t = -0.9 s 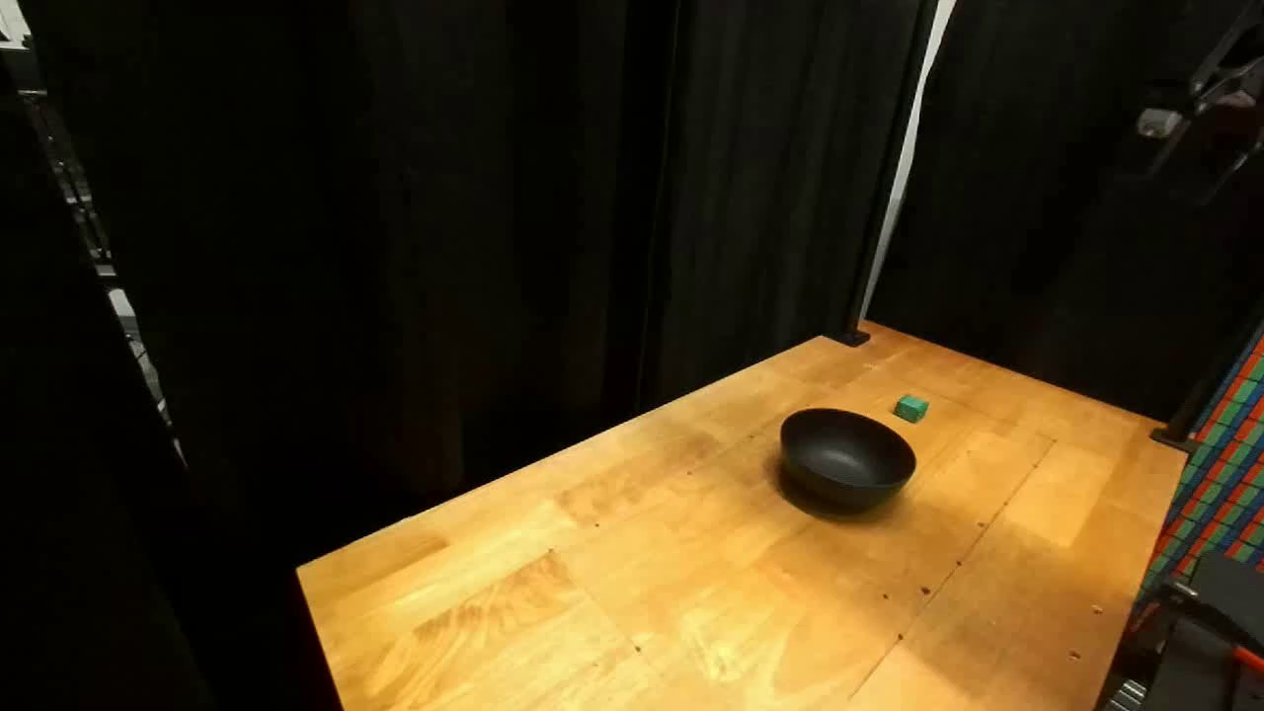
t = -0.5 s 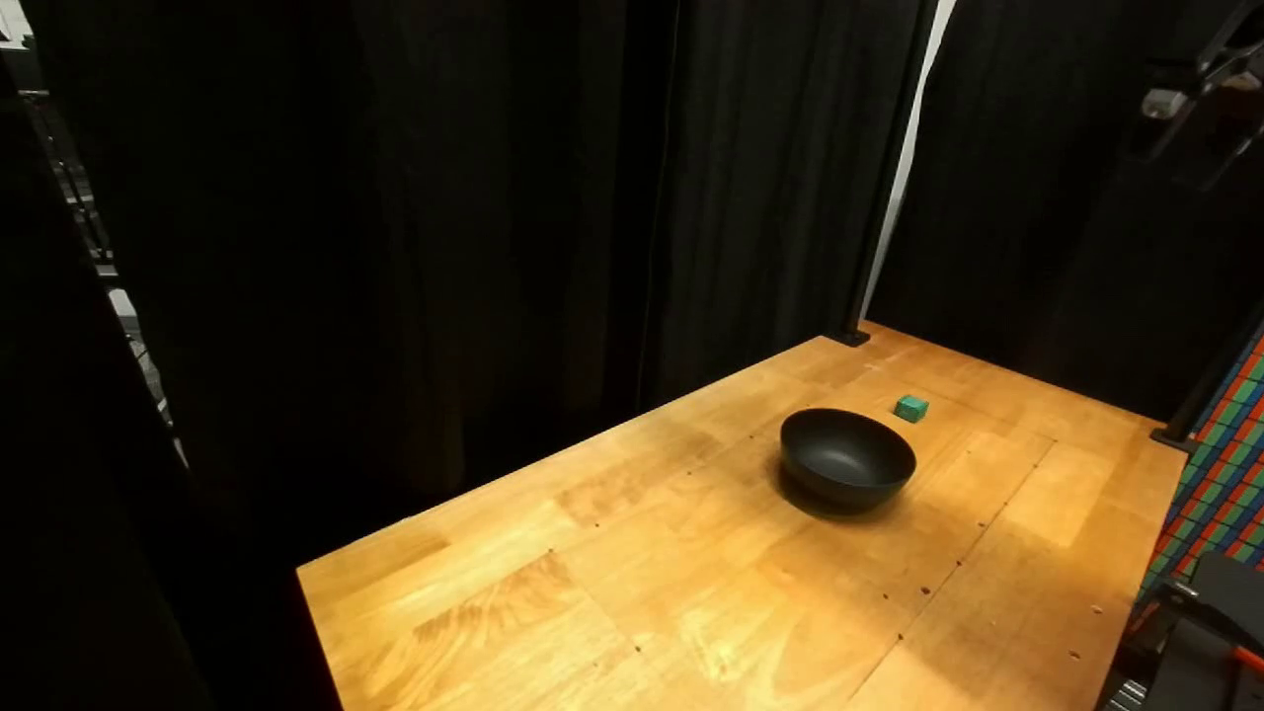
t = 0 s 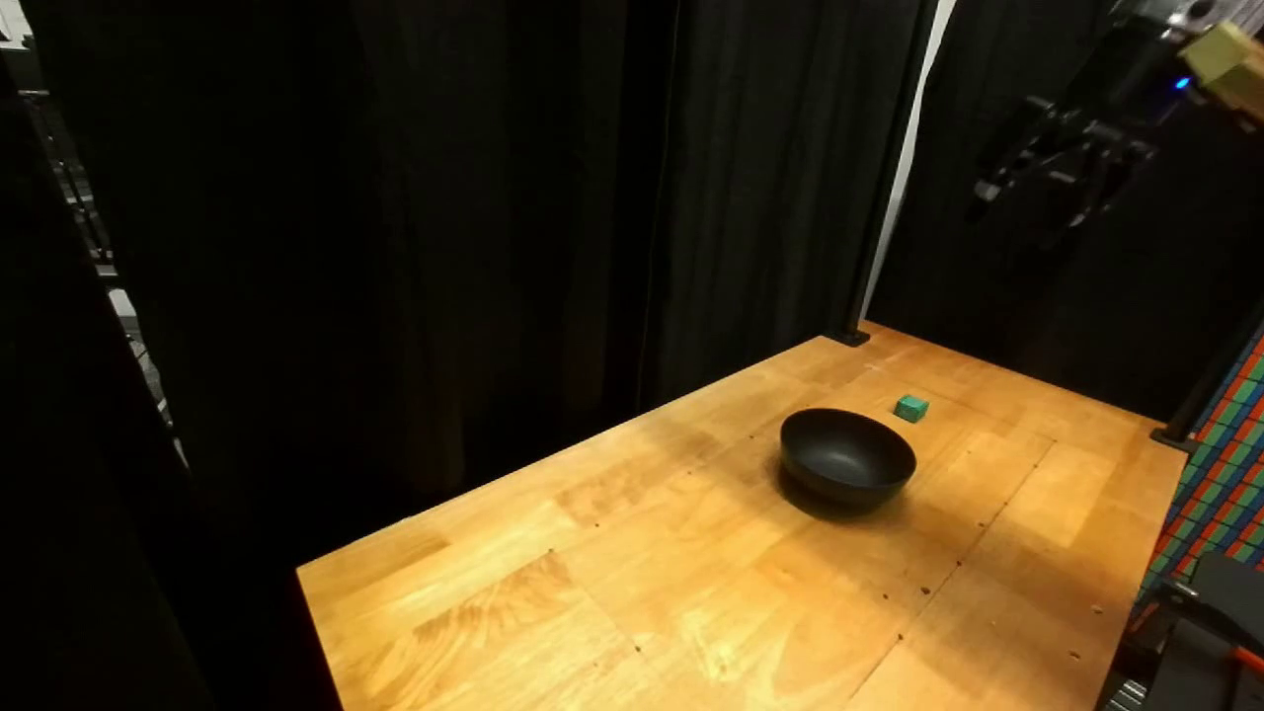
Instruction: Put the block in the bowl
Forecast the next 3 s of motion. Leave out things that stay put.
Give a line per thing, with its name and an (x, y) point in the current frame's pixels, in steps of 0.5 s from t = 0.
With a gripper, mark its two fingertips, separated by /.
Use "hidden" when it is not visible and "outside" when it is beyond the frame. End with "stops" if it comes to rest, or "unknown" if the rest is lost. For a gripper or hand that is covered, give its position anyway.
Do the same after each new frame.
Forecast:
green block: (910, 409) (910, 409) (910, 409) (910, 409) (904, 407) (904, 385) (884, 388)
robot gripper: (972, 215)/(1047, 247) (911, 311)/(986, 336) (884, 362)/(950, 382) (876, 390)/(931, 408) (885, 403)/(918, 415) (889, 383)/(918, 393) (866, 385)/(901, 395)

